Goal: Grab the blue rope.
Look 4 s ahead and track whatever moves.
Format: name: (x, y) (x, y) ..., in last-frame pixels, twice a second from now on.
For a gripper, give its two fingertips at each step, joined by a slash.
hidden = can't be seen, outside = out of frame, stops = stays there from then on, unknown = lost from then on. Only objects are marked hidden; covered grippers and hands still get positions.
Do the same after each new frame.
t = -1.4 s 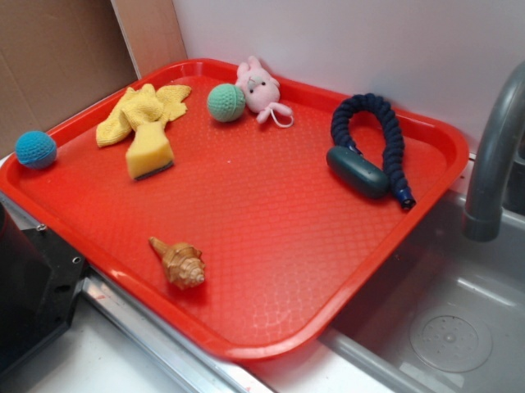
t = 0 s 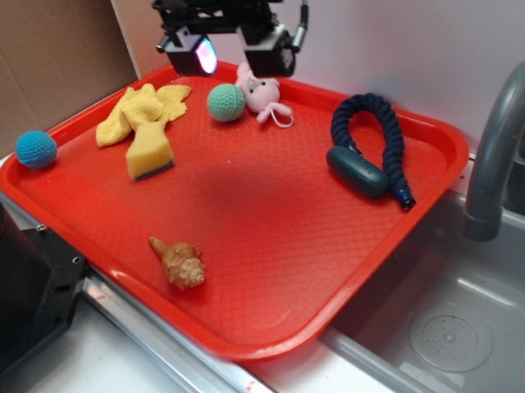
dark blue rope: (374, 138) (374, 138) (374, 138) (374, 138) (378, 138) (371, 133) (354, 125) (338, 118) (289, 62)
dark green toy cucumber: (358, 172) (358, 172) (358, 172) (358, 172) (358, 172) (360, 182) (365, 198) (369, 213) (363, 215)
robot's right gripper: (216, 78)/(278, 78) (230, 84)/(291, 85) (267, 96)/(328, 102) (295, 117)/(355, 125) (327, 140)/(385, 146) (337, 146)/(393, 157) (330, 167)/(360, 173) (294, 132)/(321, 137) outside

